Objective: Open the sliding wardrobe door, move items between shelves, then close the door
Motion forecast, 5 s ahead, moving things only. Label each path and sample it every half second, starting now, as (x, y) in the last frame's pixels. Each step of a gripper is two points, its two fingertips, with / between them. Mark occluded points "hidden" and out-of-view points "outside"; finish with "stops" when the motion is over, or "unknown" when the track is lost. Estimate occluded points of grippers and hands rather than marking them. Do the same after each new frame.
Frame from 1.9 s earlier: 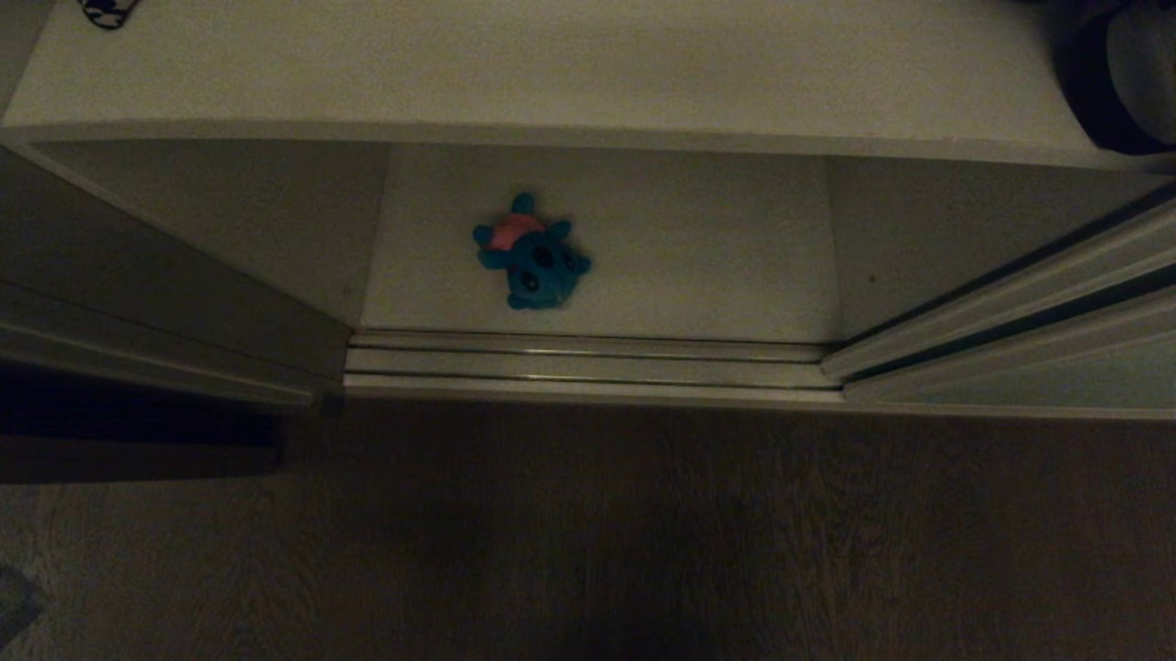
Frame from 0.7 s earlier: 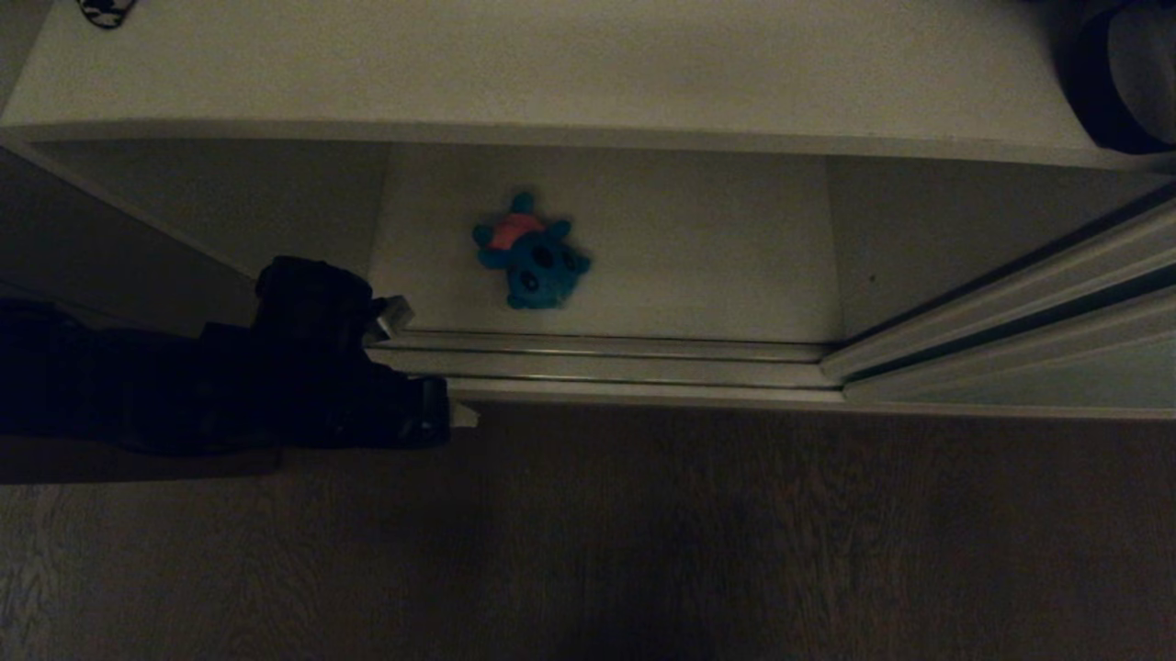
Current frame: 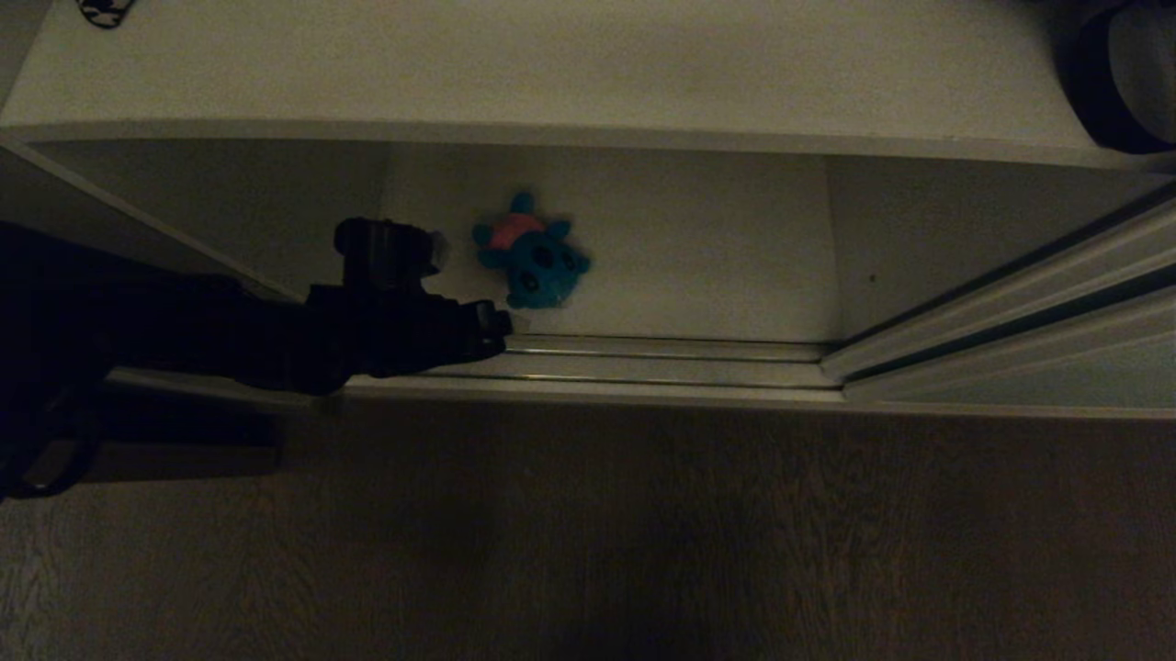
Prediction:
blue and pink plush toy: (533, 255) (533, 255) (533, 255) (533, 255) (533, 255) (528, 254) (468, 297) (394, 353) (292, 405) (176, 456) (59, 507)
robot's left gripper: (457, 336)/(514, 326) (485, 314)/(546, 302) (496, 299)/(559, 288) (500, 284)/(563, 276) (504, 284)/(555, 279) (524, 280)/(534, 279) (504, 302)/(515, 301) (415, 369)/(429, 370) (212, 509)/(230, 514) (24, 573)/(42, 582) outside/(10, 646)

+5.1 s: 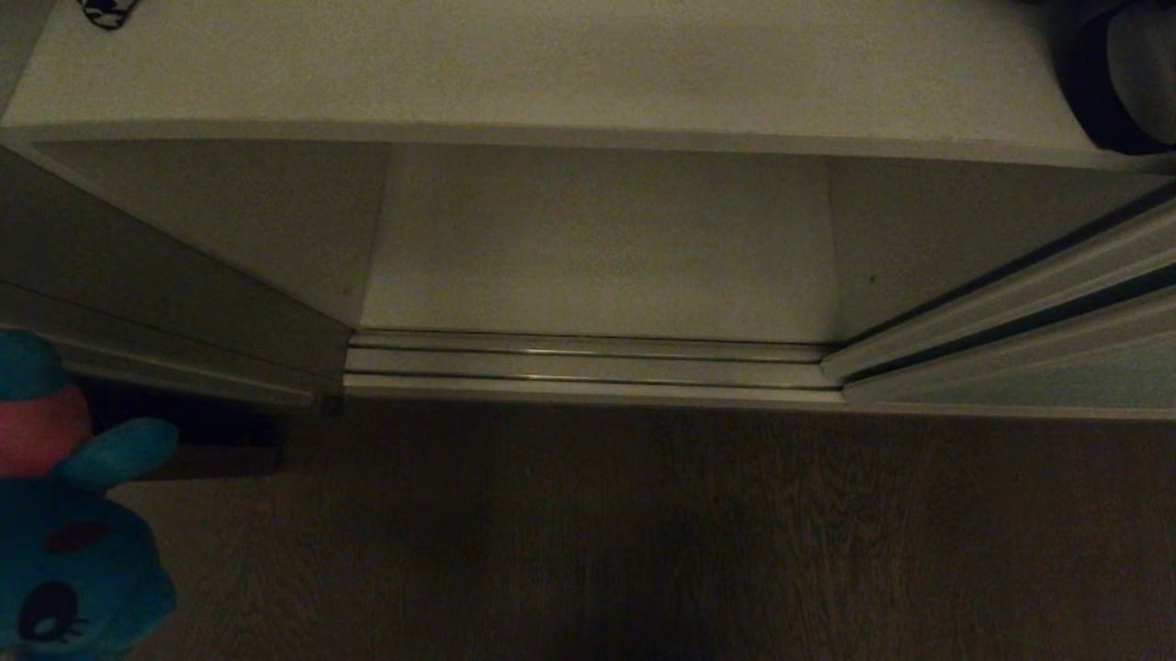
blue and pink plush toy: (44, 514) (14, 487) (3, 450) (16, 443) (95, 375) (232, 245) (370, 115) (478, 78) (566, 103) (570, 85) (570, 86)
robot's left gripper: outside/(7, 646) outside outside outside outside (2, 255)/(18, 260) (286, 74)/(304, 75) (489, 97)/(504, 96) (557, 144)/(571, 143) (562, 125)/(576, 124) (562, 129)/(575, 128)

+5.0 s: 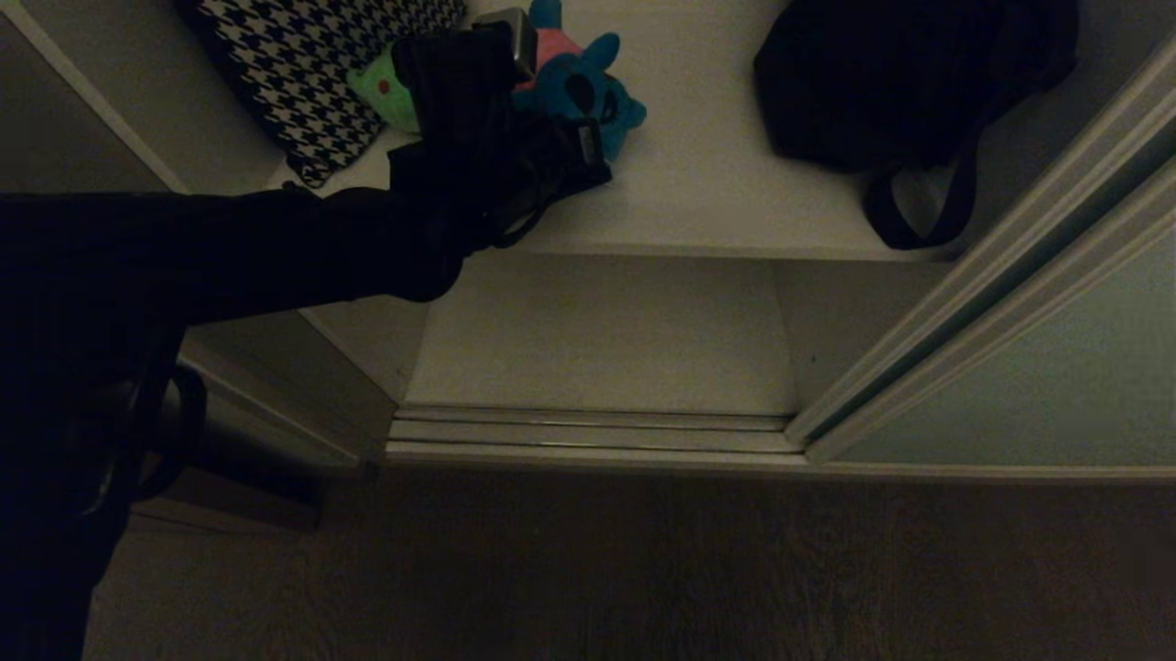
blue and pink plush toy: (570, 86) (574, 90) (587, 88) (605, 102) (612, 117) (614, 128) stops
frosted glass sliding door: (1053, 371) (1057, 422) stops
robot's left gripper: (562, 129)/(575, 128) (565, 133)/(579, 132) (580, 132)/(594, 130) (596, 146)/(609, 145) (579, 152)/(634, 148) (546, 105)/(631, 97) (495, 69)/(568, 68) (369, 34)/(371, 34) (64, 194)/(66, 195) outside outside

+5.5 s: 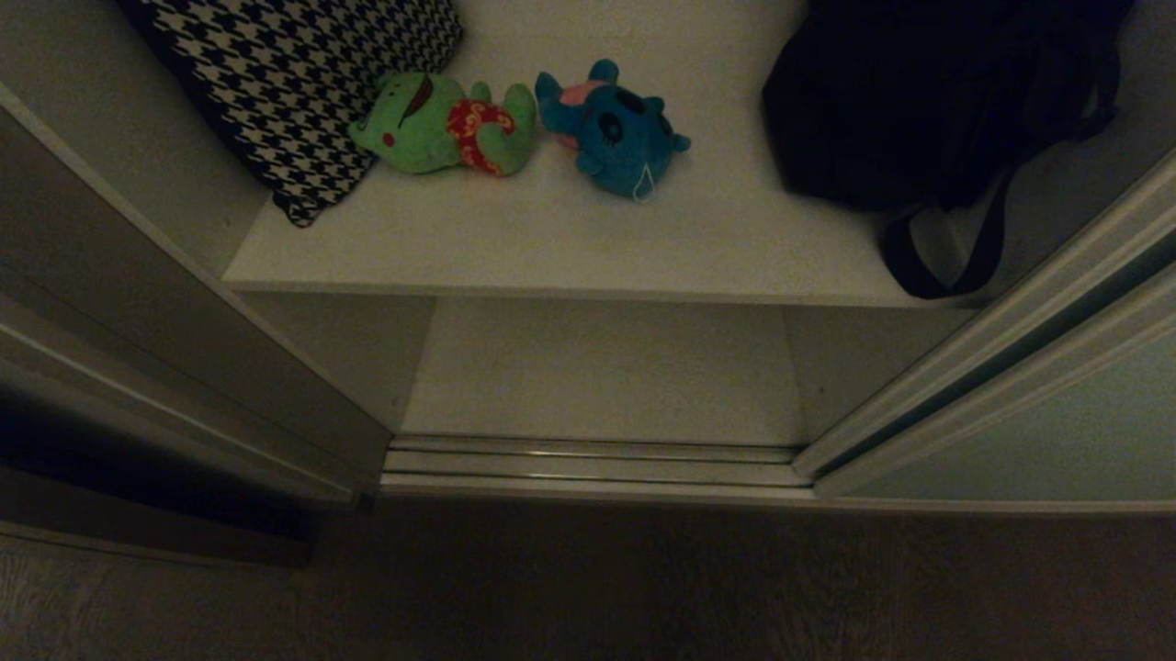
blue and pink plush toy: (614, 132) (614, 139) (613, 163) (612, 186) (612, 190) (611, 184) (610, 169) stops
frosted glass sliding door: (1057, 422) (1056, 422) (1054, 422) (1053, 422) (1053, 422) (1051, 401) (1048, 355) stops

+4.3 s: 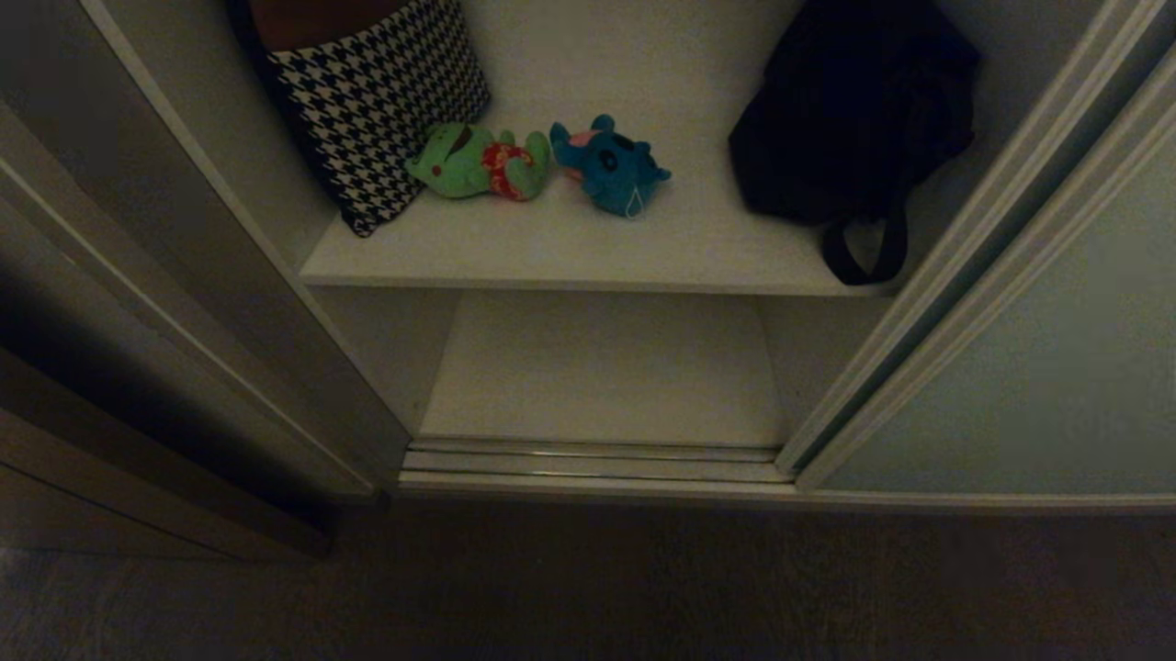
frosted glass sliding door: (1047, 349) (1047, 349) (1047, 349) (1047, 349) (1047, 349) (1047, 349) (1047, 349) (1043, 342) (1034, 329) (1023, 314) (990, 292)
robot's right gripper: outside outside outside outside outside outside (1166, 189)/(1167, 190) (1117, 195)/(1118, 196) (1074, 198)/(1075, 199) (988, 198)/(989, 199) (890, 205)/(892, 206)

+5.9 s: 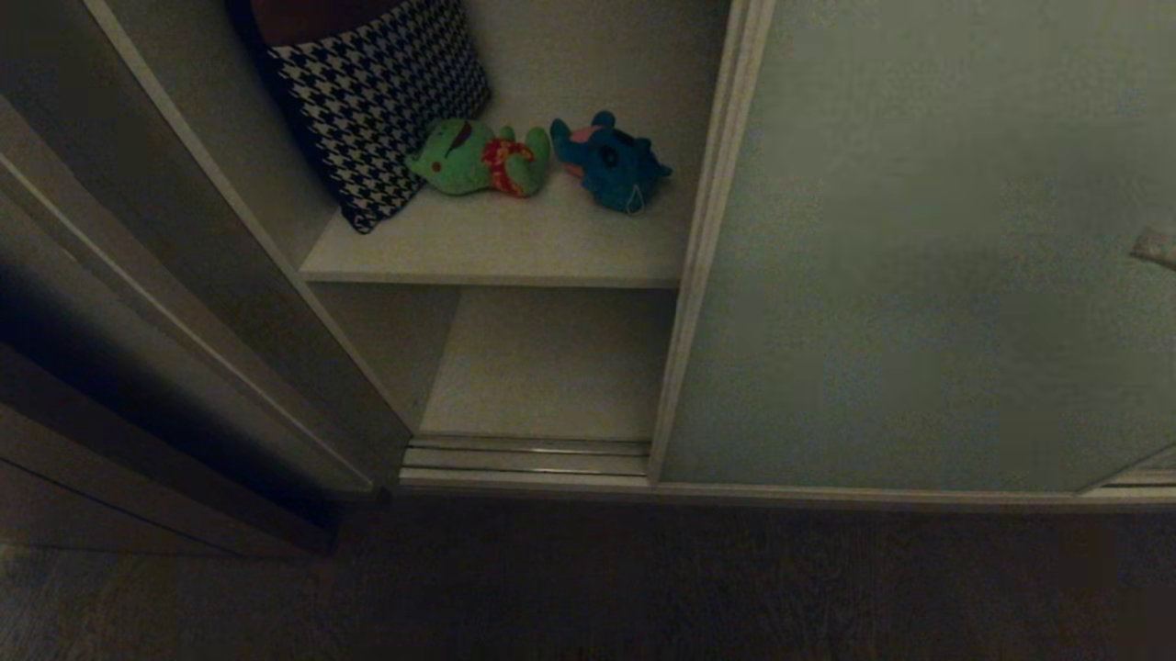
frosted glass sliding door: (933, 253) (924, 251) (918, 250) (923, 250) (924, 250) (925, 250) (926, 250) (921, 249) (899, 245) (872, 241) (856, 239)
robot's right gripper: (1162, 221)/(1164, 221) outside outside (1174, 140)/outside (897, 39)/(899, 39) (770, 111)/(772, 111) (729, 134)/(731, 134) (721, 138)/(723, 138) (678, 132)/(681, 132) (574, 192)/(577, 191) (725, 167)/(728, 167)

